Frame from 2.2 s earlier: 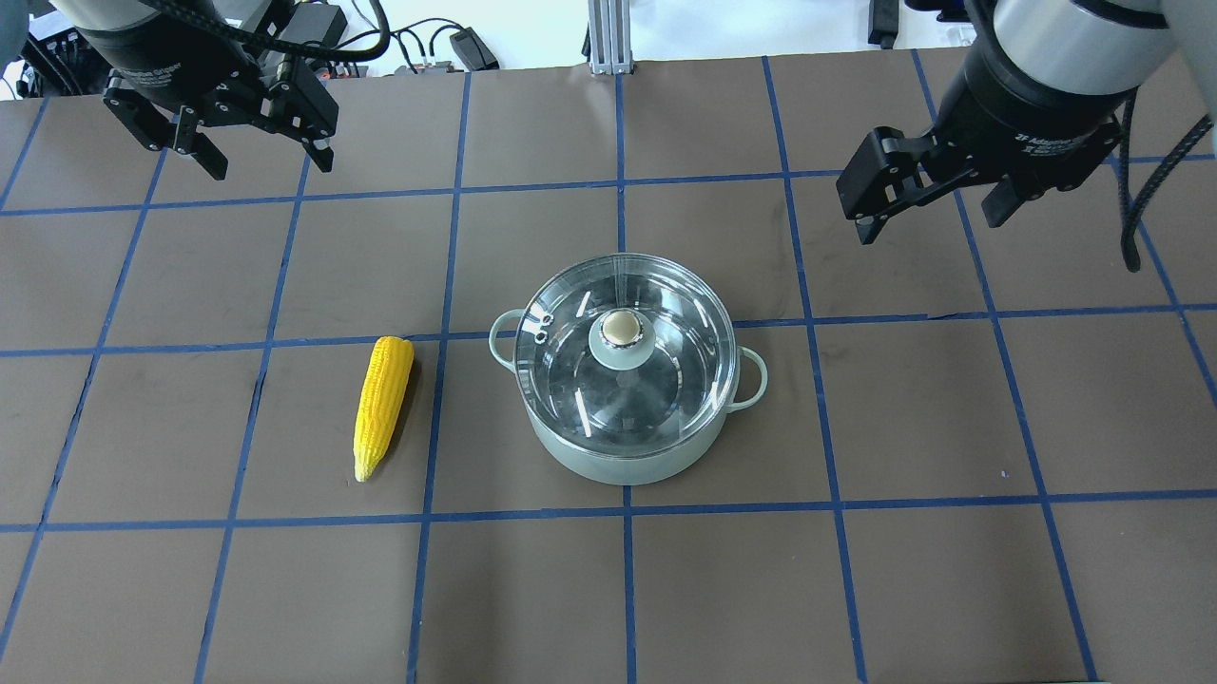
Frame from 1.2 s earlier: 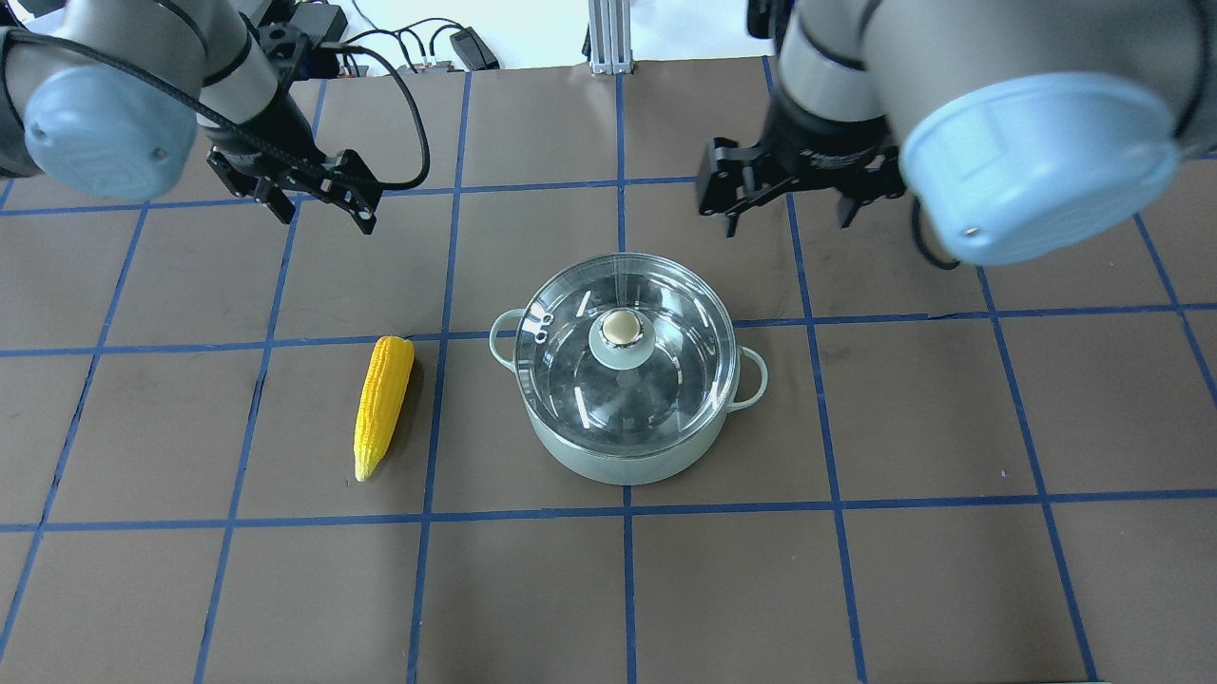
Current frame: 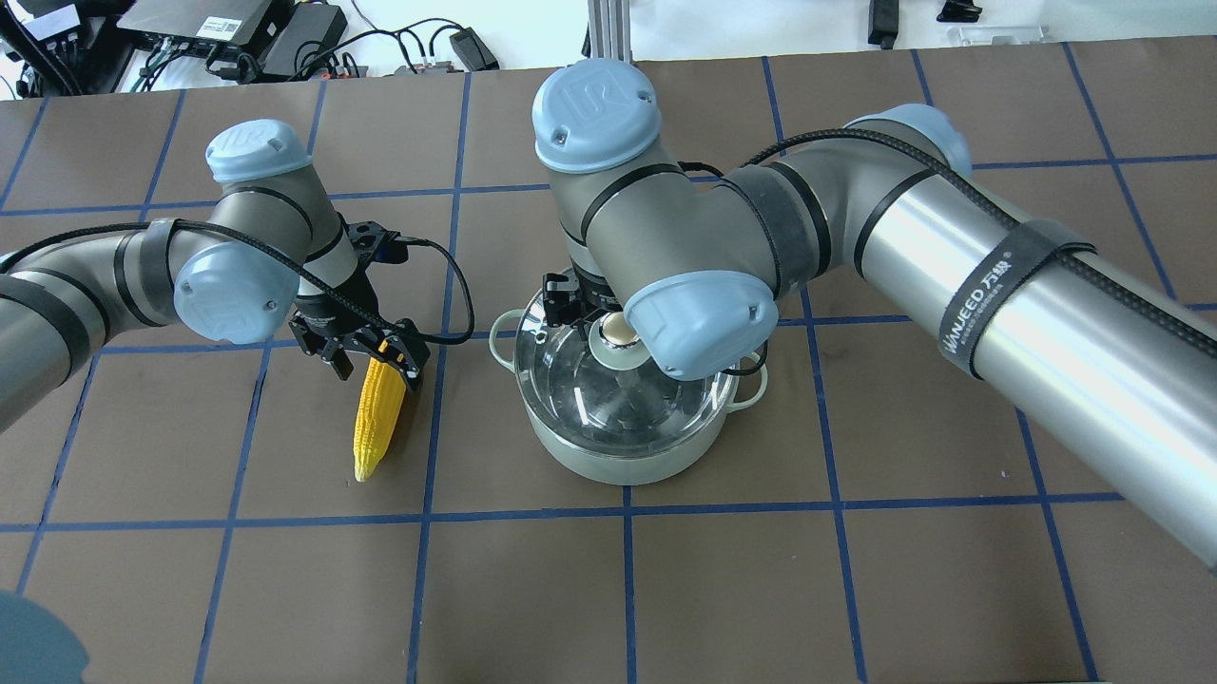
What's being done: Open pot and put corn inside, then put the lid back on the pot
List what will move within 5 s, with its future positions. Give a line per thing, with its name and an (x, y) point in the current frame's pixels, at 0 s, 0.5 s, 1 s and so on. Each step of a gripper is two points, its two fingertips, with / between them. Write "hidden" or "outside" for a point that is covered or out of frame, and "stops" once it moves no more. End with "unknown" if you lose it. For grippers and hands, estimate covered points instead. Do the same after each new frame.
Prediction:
yellow corn cob: (382, 405) (382, 405) (378, 401) (403, 357) (427, 312) (488, 298) (576, 321) (599, 341) (614, 365) stops
glass pot lid: (626, 353) (626, 353) (630, 348) (717, 320) (803, 293) (855, 277) (860, 276) (863, 275) (869, 272) (863, 272) (858, 272)
robot's left gripper: (348, 377)/(409, 389) (350, 385)/(409, 399) (366, 391)/(397, 398) (336, 354)/(370, 361) (350, 263)/(379, 264) (484, 272)/(514, 271) (569, 296)/(597, 297) (589, 315)/(617, 316) (569, 309)/(631, 311) (476, 277)/(555, 285) (331, 244)/(418, 239)
robot's right gripper: (592, 337)/(669, 333) (604, 342)/(656, 340) (603, 335)/(648, 335) (668, 265)/(718, 264) (818, 243)/(879, 245) (832, 255)/(895, 257) (838, 252)/(901, 254) (839, 250)/(902, 253) (844, 249)/(907, 250) (859, 248)/(922, 246) (855, 247)/(918, 245)

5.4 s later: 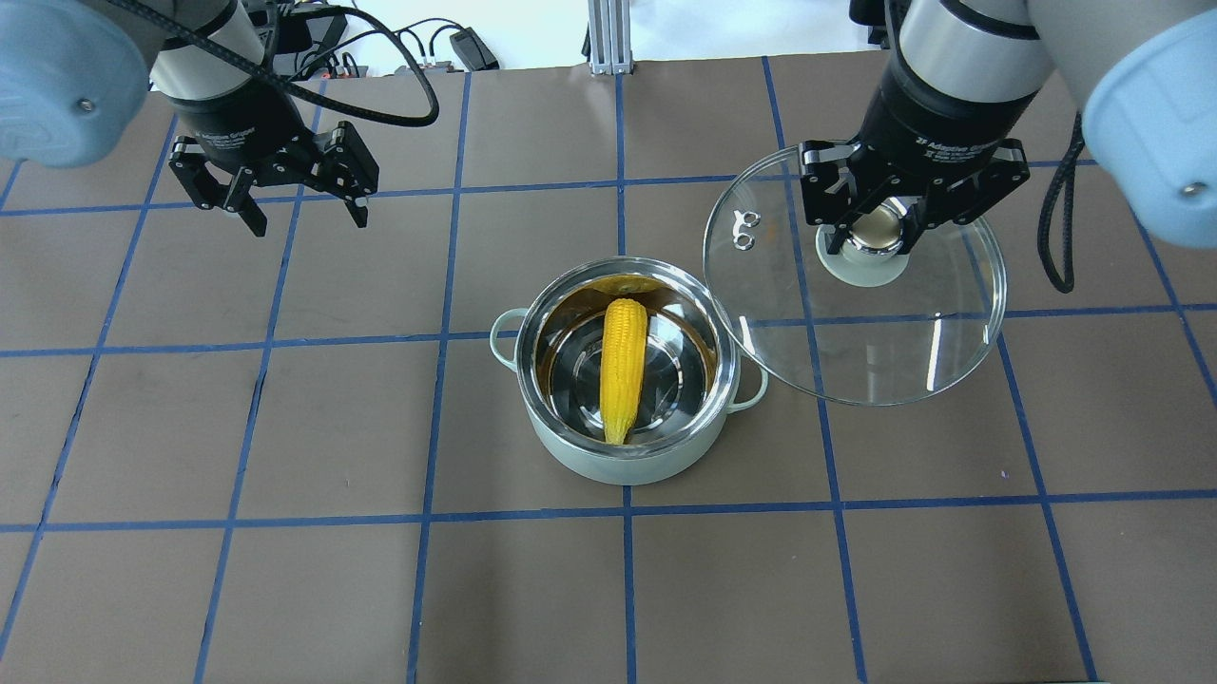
glass pot lid: (854, 272) (688, 305) (630, 340) (632, 358) (628, 366) (623, 368) (622, 369) (622, 369) (624, 364) (623, 355) (620, 352)
robot's right gripper: (838, 249)/(900, 249) (699, 271)/(754, 272) (609, 314)/(658, 314) (611, 339)/(657, 342) (609, 348)/(654, 354) (604, 349)/(648, 354) (603, 352)/(647, 356) (603, 353)/(647, 357) (605, 349)/(649, 353) (605, 337)/(649, 342) (601, 330)/(644, 335)

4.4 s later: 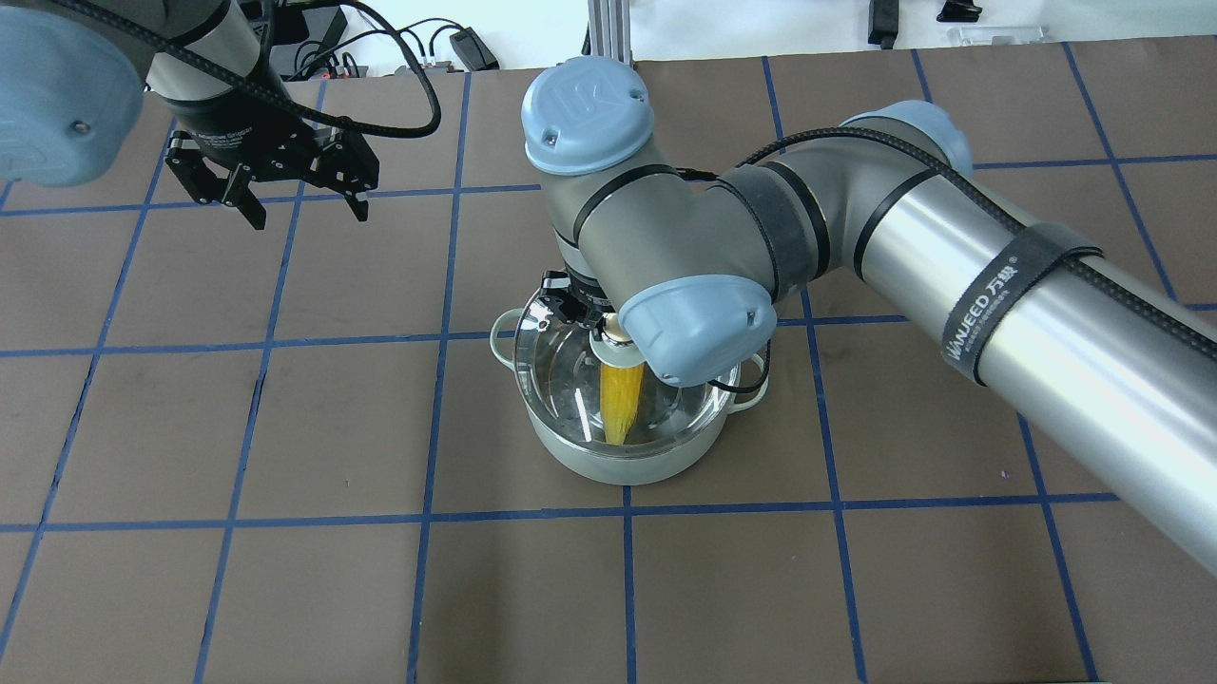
robot's left gripper: (267, 221)/(361, 213) (268, 222)/(361, 214) (267, 221)/(361, 213) (267, 222)/(361, 214) (268, 223)/(361, 215) (268, 223)/(361, 215) (268, 223)/(361, 215) (267, 222)/(361, 214) (267, 222)/(361, 214) (266, 215)/(360, 205) (293, 215)/(385, 200)
robot's right gripper: (606, 339)/(650, 344) (601, 330)/(645, 335) (602, 336)/(646, 339) (602, 338)/(646, 341) (603, 340)/(646, 343) (614, 336)/(661, 337) (597, 325)/(680, 327) (690, 276)/(790, 282) (876, 233)/(993, 233) stops

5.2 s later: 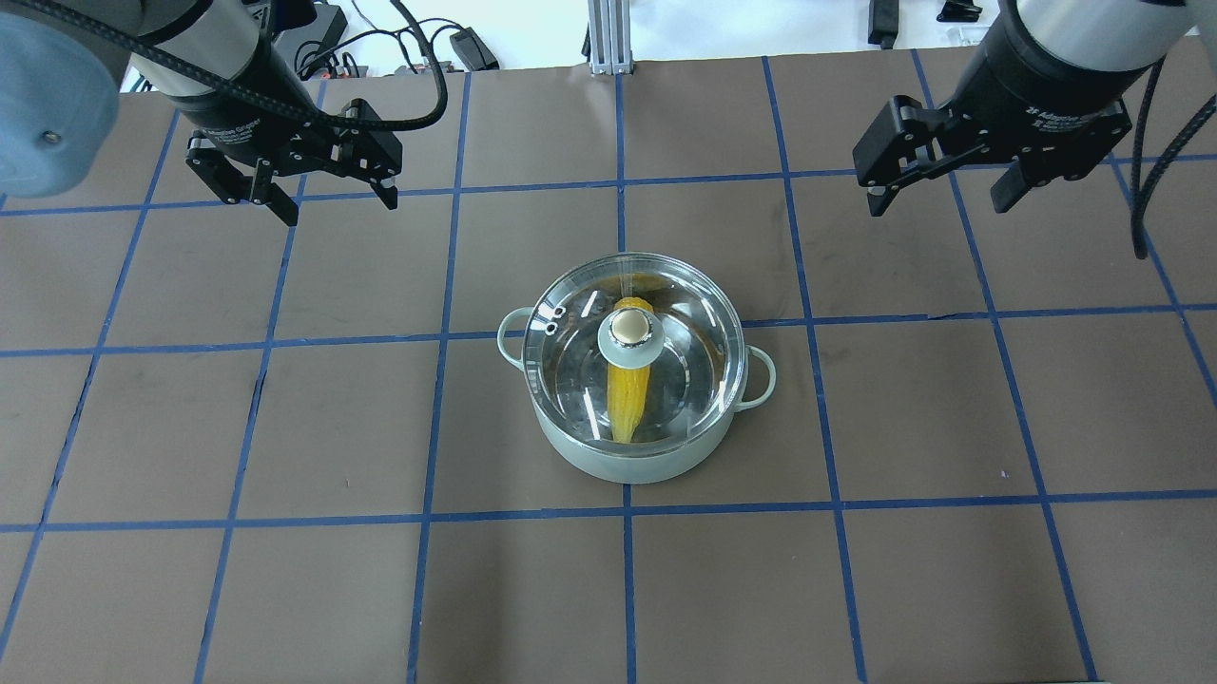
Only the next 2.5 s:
robot's left gripper: (300, 217)/(391, 202) (291, 240)/(383, 227) (246, 236)/(343, 233) (246, 238)/(342, 235) (253, 254)/(348, 250) (256, 251)/(351, 245)
robot's right gripper: (877, 219)/(992, 218) (879, 193)/(994, 189) stops

